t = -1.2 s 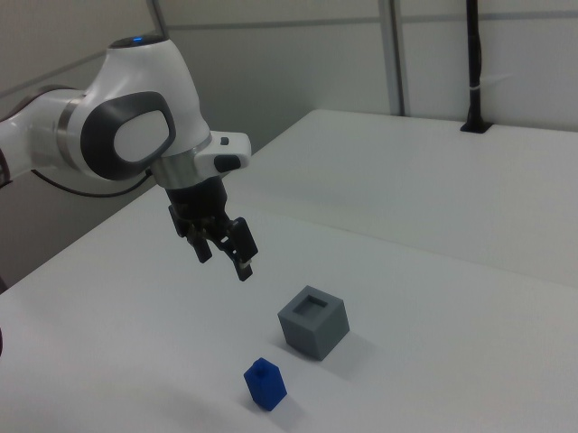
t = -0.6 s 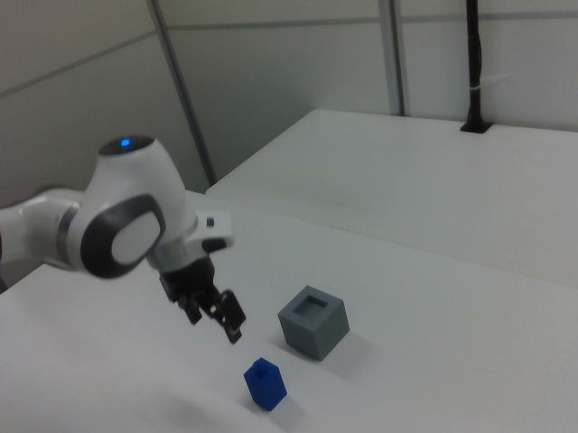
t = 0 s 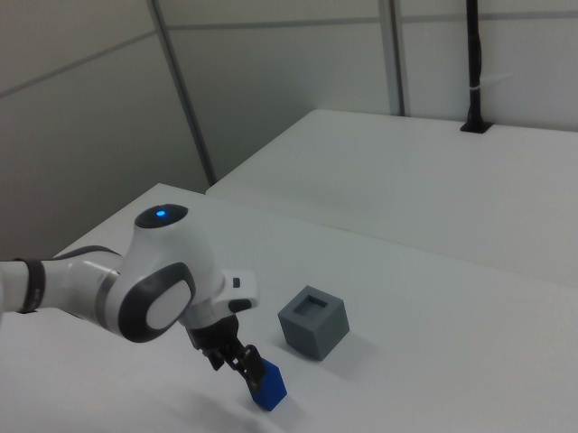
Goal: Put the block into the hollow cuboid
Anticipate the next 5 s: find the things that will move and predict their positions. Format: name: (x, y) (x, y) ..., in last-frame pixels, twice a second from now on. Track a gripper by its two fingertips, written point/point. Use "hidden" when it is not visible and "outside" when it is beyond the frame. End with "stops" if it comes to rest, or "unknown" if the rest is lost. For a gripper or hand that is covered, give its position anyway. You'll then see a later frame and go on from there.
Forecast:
blue block: (266, 384) (268, 360) (271, 336) (276, 315) (289, 309) (302, 303) (307, 300) stops
gripper: (258, 388)/(223, 368) (271, 390)/(245, 374) (275, 379)/(256, 368) (284, 292)/(264, 283) (317, 281)/(298, 273) (313, 298)/(294, 289) stops

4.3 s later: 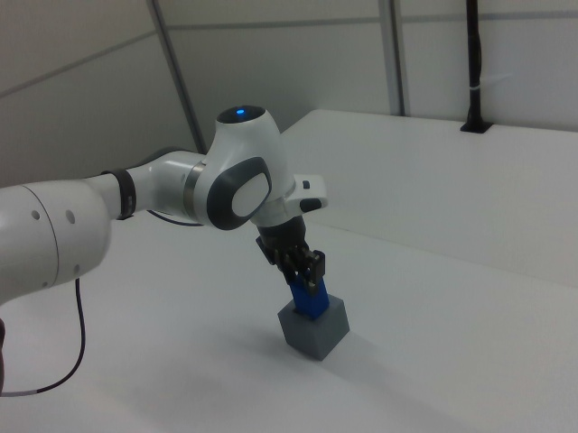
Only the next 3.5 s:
gripper: (314, 291)/(295, 283) (315, 294)/(296, 285) (312, 294)/(294, 285) (307, 301)/(285, 291) (295, 273)/(261, 257) (257, 264)/(223, 247) (256, 266)/(221, 249) unknown

